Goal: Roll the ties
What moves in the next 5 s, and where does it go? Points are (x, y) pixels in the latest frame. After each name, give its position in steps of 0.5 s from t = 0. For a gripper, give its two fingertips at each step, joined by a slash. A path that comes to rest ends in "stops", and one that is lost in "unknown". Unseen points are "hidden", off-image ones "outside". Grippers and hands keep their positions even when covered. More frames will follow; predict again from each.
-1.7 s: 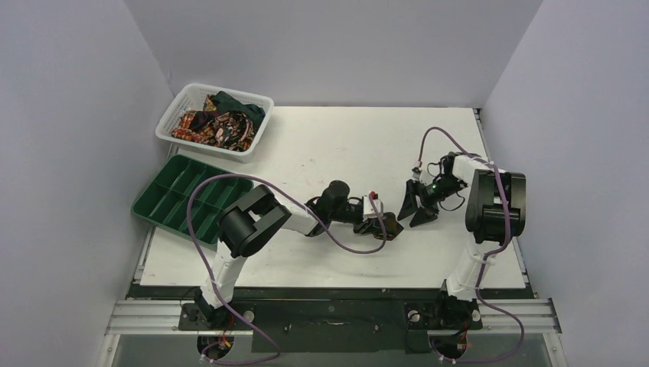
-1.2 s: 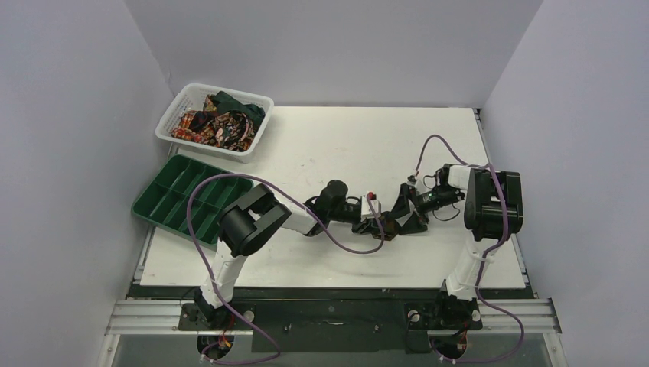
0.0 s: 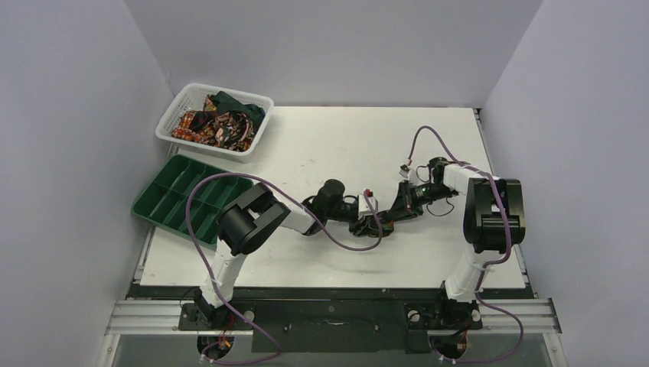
rolled dark patterned tie: (381, 226) (379, 225) (377, 226) (377, 207) (355, 179) (351, 164) (351, 161) (350, 173) (348, 175) (347, 175) (317, 173)
robot's left gripper: (380, 218)/(380, 231) (375, 216)/(379, 241) (378, 216)/(381, 240) (337, 186)/(349, 208) (293, 167)/(312, 178) (324, 170)/(336, 162) (338, 178)/(347, 167) (344, 181)/(350, 171) (346, 183)/(353, 173) (348, 181)/(352, 175) (330, 180)/(335, 174)
robot's right gripper: (386, 220)/(387, 221) (384, 222)/(386, 222) (383, 220)/(385, 220) (384, 200)/(386, 200) (364, 172)/(366, 172) (363, 172)/(364, 174) (360, 159)/(361, 161) (357, 170)/(358, 171) (354, 174)/(356, 175) (355, 174)/(356, 175) (355, 169)/(366, 176)

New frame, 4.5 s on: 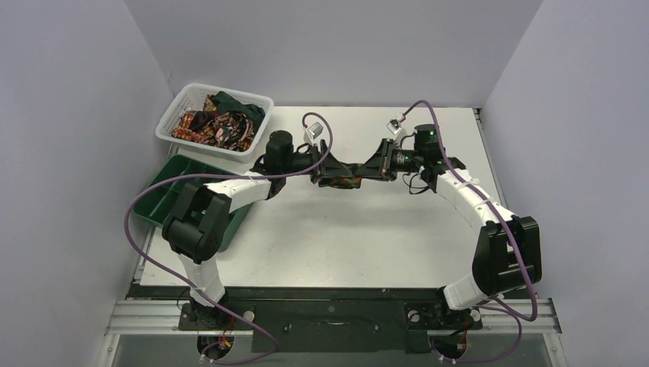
rolled dark patterned tie: (347, 175) (313, 173) (249, 172) hidden hidden hidden hidden hidden hidden hidden hidden
robot's left gripper: (348, 180)/(352, 174) (320, 179)/(326, 174) (226, 178)/(237, 170) (199, 180)/(205, 194) (197, 213)/(189, 229) (201, 217)/(192, 230) (203, 215)/(194, 226) (199, 214)/(191, 226) (206, 218)/(199, 230) (216, 210)/(208, 228) (215, 196)/(203, 218)
robot's right gripper: (355, 173)/(356, 174) (358, 167)/(369, 173) (365, 167)/(381, 169) (366, 170)/(382, 171) (368, 171)/(385, 172) (371, 172)/(389, 173) (375, 171)/(392, 174) (376, 172)/(392, 175) stops

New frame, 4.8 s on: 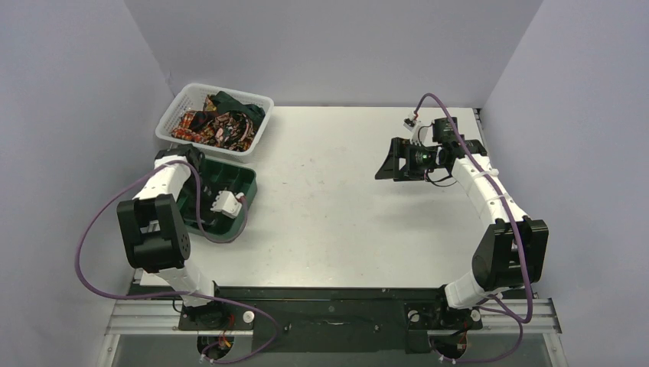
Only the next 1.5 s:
robot's left gripper: (217, 203)/(206, 225) (213, 163)/(205, 192) (239, 93)/(260, 119) (278, 133)/(305, 141)
robot's right gripper: (377, 177)/(394, 178) (378, 169)/(397, 169) (408, 125)/(439, 121) (444, 164)/(475, 170)

